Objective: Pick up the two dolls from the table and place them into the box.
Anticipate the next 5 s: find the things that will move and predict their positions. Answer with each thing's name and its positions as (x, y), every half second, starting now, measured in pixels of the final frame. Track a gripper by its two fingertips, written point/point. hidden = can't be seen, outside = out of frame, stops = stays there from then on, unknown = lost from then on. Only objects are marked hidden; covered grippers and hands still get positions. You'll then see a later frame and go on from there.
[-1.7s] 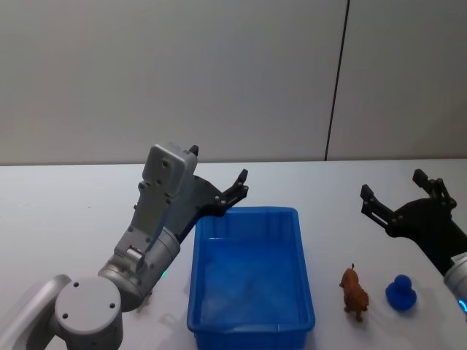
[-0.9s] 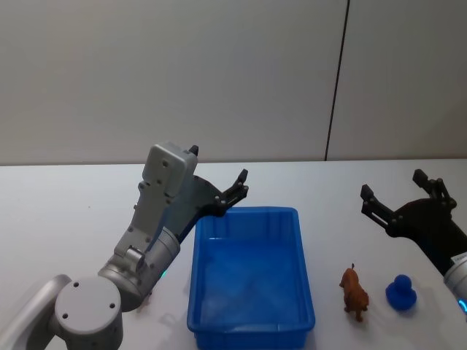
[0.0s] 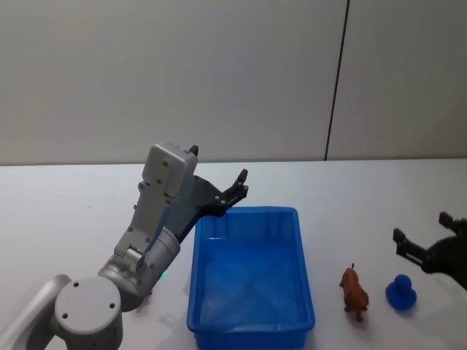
blue rubber duck: (401, 293) (401, 293) (401, 293) (401, 293) (399, 291) (396, 285) (371, 240) (328, 247) (275, 281) (222, 314) (226, 318)
right gripper: (396, 230)/(442, 214) (390, 255)/(433, 237) (384, 279)/(424, 260) (379, 296)/(417, 275) (381, 294)/(413, 280) (382, 287)/(408, 280) (359, 244)/(385, 240) (332, 232)/(360, 222) (303, 235)/(333, 216) (274, 239)/(306, 209) (299, 246)/(334, 217)

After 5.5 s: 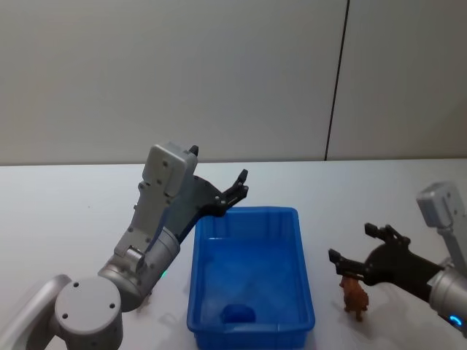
brown toy lion: (355, 292) (355, 292) (355, 292) (357, 289) (351, 271) (338, 245) (293, 227) (234, 273) stops
left gripper: (195, 147)/(245, 171) (195, 147)/(245, 171) (195, 147)/(245, 171) (195, 147)/(245, 171) (195, 147)/(245, 171) (195, 147)/(245, 171) (195, 147)/(245, 171) (195, 147)/(245, 171) (194, 148)/(245, 172) (193, 149)/(242, 173) (161, 176)/(210, 200)
right gripper: (331, 252)/(367, 227) (341, 279)/(377, 254) (343, 296)/(376, 273) (348, 301)/(371, 286) (344, 285)/(364, 271) (332, 261)/(352, 247) (297, 236)/(319, 216) (278, 243)/(307, 212) (298, 236)/(333, 204) (331, 233)/(368, 207) (341, 233)/(378, 208)

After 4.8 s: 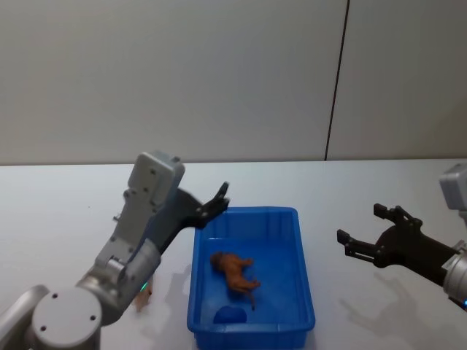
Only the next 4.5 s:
pink toy pig: (144, 275) (144, 275) (144, 275) (144, 275) (144, 275) (140, 272) (143, 260) (163, 221) (209, 228) (261, 249)
left gripper: (177, 159)/(226, 184) (136, 203)/(186, 225) (115, 239)/(164, 258) (112, 253)/(159, 271) (117, 263)/(160, 278) (126, 270)/(154, 279) (131, 266)/(154, 270) (151, 227)/(173, 232) (188, 190)/(218, 204) (228, 155)/(269, 179)

